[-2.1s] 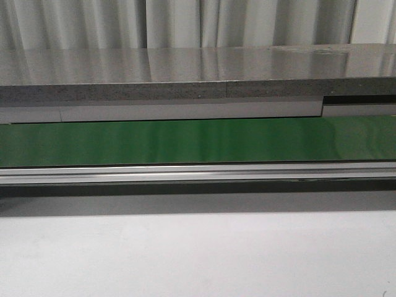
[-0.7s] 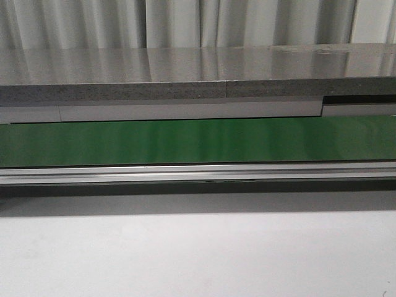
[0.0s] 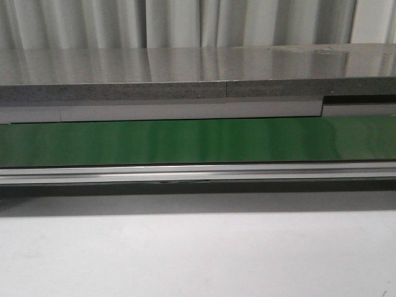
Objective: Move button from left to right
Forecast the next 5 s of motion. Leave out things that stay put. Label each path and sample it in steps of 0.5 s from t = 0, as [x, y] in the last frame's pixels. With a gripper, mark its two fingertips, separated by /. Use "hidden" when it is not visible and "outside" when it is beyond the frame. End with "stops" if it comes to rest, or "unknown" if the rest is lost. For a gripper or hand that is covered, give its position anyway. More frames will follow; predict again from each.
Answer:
black push button with yellow cap: hidden hidden hidden hidden hidden hidden hidden hidden hidden [2, 135] [19, 135]

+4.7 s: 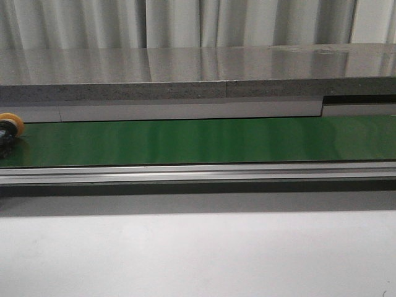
black push button with yellow cap: [2, 135] [31, 135] [60, 135] [91, 134] [120, 133] [148, 133] [175, 133] [201, 132] [227, 131] [250, 131] [273, 131]
robot's right gripper: outside outside outside outside outside outside outside outside [302, 85]/[351, 88] [251, 116]/[291, 116] [253, 145]/[286, 144]

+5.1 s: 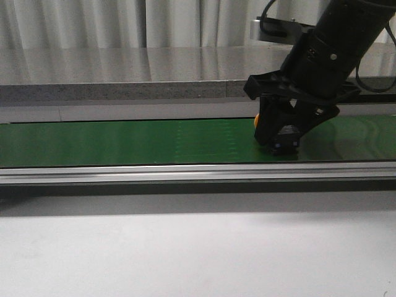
robot's right gripper: [258, 145]/[283, 144] [319, 69]/[344, 67] outside outside outside outside outside outside outside outside outside

